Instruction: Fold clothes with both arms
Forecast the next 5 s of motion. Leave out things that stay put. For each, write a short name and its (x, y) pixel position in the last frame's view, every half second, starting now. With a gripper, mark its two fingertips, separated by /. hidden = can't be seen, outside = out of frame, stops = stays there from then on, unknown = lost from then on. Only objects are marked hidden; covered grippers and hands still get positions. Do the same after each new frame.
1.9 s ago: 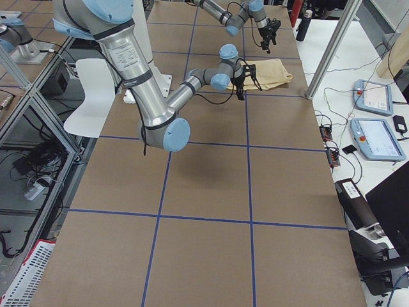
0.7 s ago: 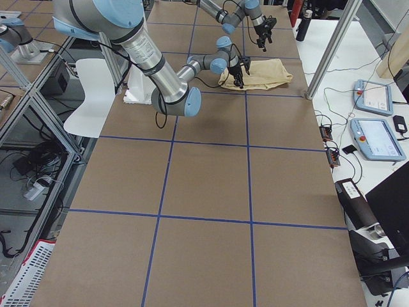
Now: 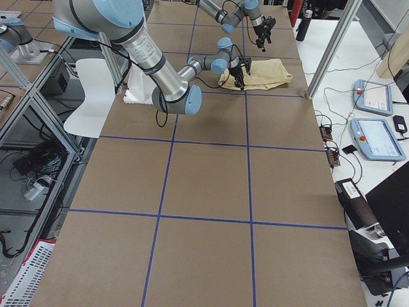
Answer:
yellow shirt: (255, 75) (255, 75) (255, 74) (253, 77) (246, 84) (244, 86) (241, 87) stops
robot's right gripper: (243, 87)/(243, 90) (244, 87)/(243, 90) (243, 89)/(243, 90) (241, 88)/(241, 88) (227, 99)/(227, 99) (221, 98)/(221, 99) (226, 92)/(225, 99) (236, 86)/(235, 95) (235, 92)/(236, 99) (242, 99)/(245, 106) (240, 105)/(243, 113)

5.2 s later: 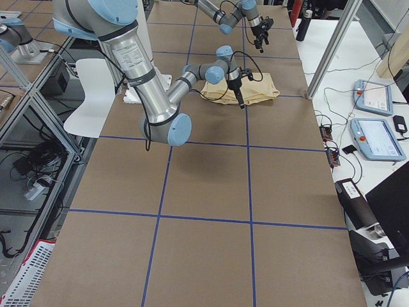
robot's left gripper: (267, 45)/(262, 53) (267, 45)/(262, 53) (267, 45)/(262, 53) (267, 46)/(262, 54) (266, 47)/(261, 54) (266, 47)/(261, 54) (266, 47)/(261, 54) (266, 47)/(261, 54) (266, 47)/(261, 54) (265, 47)/(260, 55) (253, 51)/(248, 57)
robot's right gripper: (239, 99)/(242, 108) (225, 88)/(226, 97) (216, 90)/(215, 98) (217, 97)/(216, 103) (218, 104)/(220, 110) (227, 93)/(228, 101) (250, 85)/(250, 94) (257, 94)/(257, 102) (261, 103)/(261, 110) (261, 99)/(262, 107) (243, 94)/(244, 104)

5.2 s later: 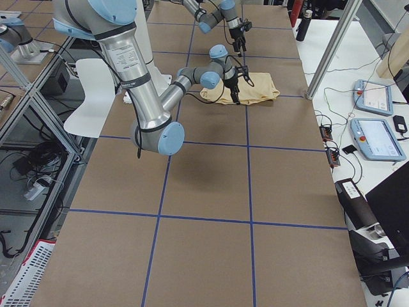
robot's left gripper: (245, 52)/(241, 58) (226, 61)/(224, 67) (220, 66)/(219, 72) (218, 70)/(217, 72) (213, 72)/(213, 74) (211, 73)/(211, 75) stops
robot's right gripper: (238, 93)/(239, 104) (228, 90)/(227, 102) (226, 90)/(226, 102) (226, 90)/(225, 102) (226, 90)/(225, 102) (225, 90)/(225, 102) (225, 90)/(225, 102) (225, 90)/(224, 102) (225, 90)/(224, 102) (224, 91)/(223, 103) (221, 92)/(217, 103)

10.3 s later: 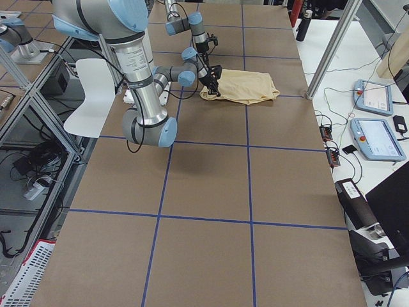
yellow shirt: (240, 86) (229, 85) (227, 86) (226, 88) (225, 89) (228, 89) stops
robot's left gripper: (209, 71)/(209, 71) (202, 64)/(202, 64) (189, 55)/(189, 55) (200, 59)/(200, 59) (221, 57)/(221, 58) (237, 65)/(237, 65) (243, 68)/(243, 68) (248, 55)/(246, 61) (247, 47)/(243, 54) stops
robot's right gripper: (219, 96)/(219, 96) (210, 90)/(210, 90) (198, 84)/(198, 84) (211, 83)/(211, 83) (225, 84)/(225, 84) (233, 90)/(233, 90) (237, 95)/(237, 95) (239, 84)/(238, 91) (232, 74)/(231, 84) (227, 77)/(225, 85) (225, 80)/(222, 88)

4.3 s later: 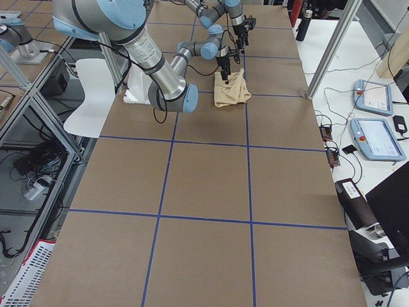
robot's left gripper: (247, 46)/(243, 54) (247, 46)/(243, 54) (247, 46)/(243, 54) (247, 46)/(243, 54) (247, 46)/(243, 53) (246, 45)/(242, 52) (246, 44)/(242, 52) (246, 44)/(242, 52) (246, 44)/(242, 51) (245, 43)/(241, 50) (239, 33)/(235, 41)
robot's right gripper: (230, 76)/(228, 84) (224, 79)/(222, 87) (227, 83)/(226, 89) (245, 87)/(244, 89) (260, 83)/(260, 87) (248, 78)/(247, 85) (237, 85)/(235, 91) (241, 87)/(240, 92) (258, 93)/(257, 97) (263, 83)/(262, 89) (253, 89)/(255, 101)

